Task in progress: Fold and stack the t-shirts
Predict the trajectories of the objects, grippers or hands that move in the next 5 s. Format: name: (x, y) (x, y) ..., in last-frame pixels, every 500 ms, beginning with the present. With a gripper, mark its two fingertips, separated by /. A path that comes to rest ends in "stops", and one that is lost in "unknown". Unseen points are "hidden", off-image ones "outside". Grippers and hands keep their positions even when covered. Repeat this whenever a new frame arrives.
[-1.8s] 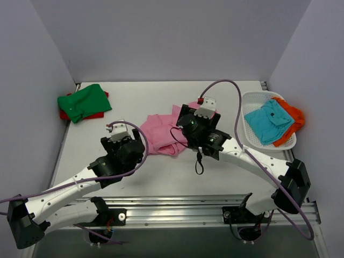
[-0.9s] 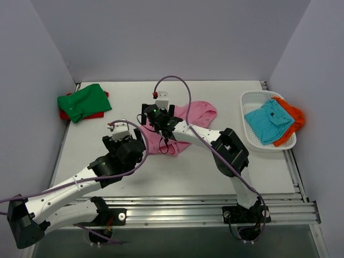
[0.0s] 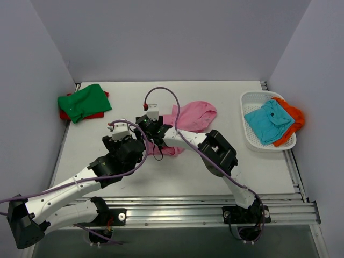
pink t-shirt: (178, 128) (178, 128) (178, 128) (178, 128) (180, 129) (180, 129) (186, 130) (194, 132) (200, 135) (200, 135) (196, 136)
left gripper: (105, 137)/(137, 129) (106, 137)/(138, 129) (106, 137)/(138, 129) (106, 137)/(138, 129) (106, 137)/(138, 129) (113, 135)/(144, 130) (124, 131)/(154, 127) (138, 133)/(166, 129) (152, 139)/(177, 135) (168, 138)/(173, 137) (166, 132)/(168, 132)
right gripper: (138, 118)/(161, 117) (145, 121)/(154, 121) (148, 124)/(152, 124) (149, 124)/(151, 124) (151, 124)/(153, 124) (159, 120)/(161, 120) (196, 124)/(198, 125) (222, 132)/(224, 134) (229, 139)/(231, 140) (227, 138)/(229, 139) (223, 137)/(225, 138)

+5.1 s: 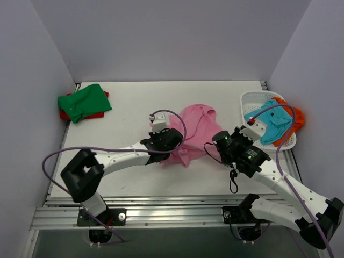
pink t-shirt: (195, 136) (172, 137) (178, 150) (178, 150) (178, 150) (178, 150) (178, 150) (178, 150) (178, 150) (177, 148) (175, 145)
left gripper: (164, 131)/(167, 130) (136, 130)/(138, 131) (109, 130)/(125, 143) (127, 130)/(146, 136) (147, 131)/(170, 127) (147, 131)/(170, 126) (148, 132)/(168, 128) (156, 135)/(167, 131) (160, 139)/(164, 139) (149, 137)/(152, 137) (122, 137)/(123, 139)
right gripper: (222, 137)/(224, 138) (223, 137)/(225, 138) (226, 138)/(228, 139) (224, 138)/(226, 139) (220, 137)/(222, 138) (218, 137)/(220, 138) (218, 137)/(220, 138) (217, 137)/(219, 138) (217, 137)/(219, 138) (220, 137)/(222, 138) (238, 132)/(241, 133)

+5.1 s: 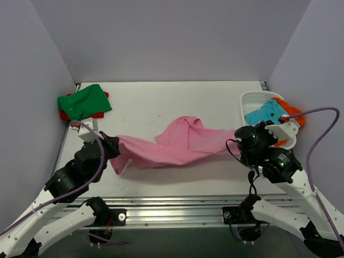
pink t-shirt: (175, 145) (184, 149) (183, 141) (174, 134) (165, 132) (163, 126) stops
left gripper: (117, 138)/(118, 140) (97, 130)/(98, 132) (80, 108)/(82, 110) (92, 96)/(94, 97) (113, 91)/(118, 90) (84, 78)/(104, 65) (98, 99)/(117, 93) (111, 117)/(127, 129) (113, 119)/(128, 132) stops
right gripper: (241, 132)/(244, 132) (289, 117)/(291, 117) (277, 73)/(280, 73) (246, 66)/(249, 66) (207, 86)/(213, 89) (207, 56)/(232, 68) (207, 91)/(230, 98) (203, 143)/(220, 129) (195, 163)/(210, 147) (187, 166)/(196, 154) (190, 167)/(196, 159)

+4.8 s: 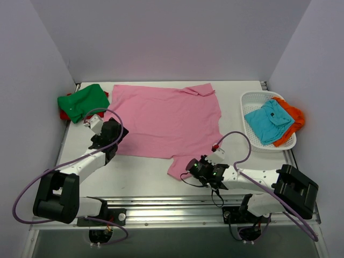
pink t-shirt: (163, 126) (163, 126) (162, 125) (163, 126) (165, 124) (166, 123) (166, 123) (168, 123) stops
left gripper: (112, 118)/(128, 132) (111, 118)/(127, 132) (112, 119)/(127, 133) (113, 121)/(129, 134) (118, 123)/(134, 138) (119, 130)/(134, 144) (118, 135)/(132, 148) (123, 138)/(135, 149) (129, 140)/(137, 151) (135, 145)/(139, 150) (136, 144)/(138, 146)
right gripper: (191, 165)/(195, 161) (187, 170)/(199, 154) (187, 167)/(191, 162) (192, 166)/(194, 164) (191, 146)/(193, 144) (182, 139)/(189, 132) (196, 140)/(201, 135) (205, 141)/(209, 137) (215, 141)/(217, 139) (218, 141)/(220, 140) (218, 142)/(220, 141)

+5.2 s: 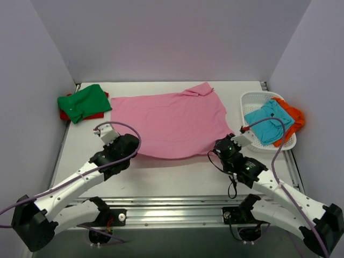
pink t-shirt: (171, 124) (177, 139) (167, 141) (162, 137) (160, 135) stops
left gripper: (134, 141)/(136, 143) (106, 128)/(107, 130) (83, 102)/(84, 105) (104, 83)/(109, 87) (105, 80)/(118, 91) (96, 62)/(112, 75) (108, 82)/(123, 96) (111, 81)/(126, 96) (112, 82)/(126, 97) (114, 83)/(127, 98) (117, 85)/(130, 101)
right gripper: (219, 142)/(221, 141) (237, 118)/(239, 116) (234, 75)/(236, 72) (211, 70)/(217, 70) (191, 75)/(211, 74) (186, 66)/(197, 49) (182, 89)/(190, 74) (181, 89)/(190, 74) (180, 93)/(188, 78) (179, 91)/(187, 77) (177, 89)/(186, 75)

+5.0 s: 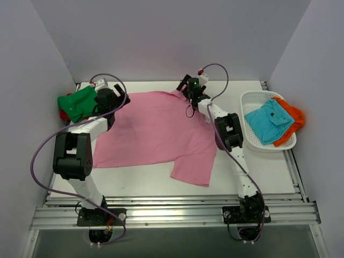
left gripper: (117, 85)/(130, 101) (117, 85)/(130, 101) (118, 92)/(132, 107) (119, 106)/(135, 121) (122, 123)/(137, 139) (123, 130)/(138, 145) (125, 132)/(140, 148) (124, 132)/(138, 147) (123, 136)/(138, 151) (127, 142)/(139, 156) (132, 145)/(140, 157)
right gripper: (178, 89)/(187, 75) (167, 77)/(169, 69) (171, 100)/(177, 89) (174, 134)/(187, 118) (186, 170)/(198, 154) (200, 178)/(217, 165) (199, 172)/(214, 157) (200, 167)/(207, 160) (207, 166)/(209, 164) (213, 164)/(215, 162) (215, 161)/(217, 159)

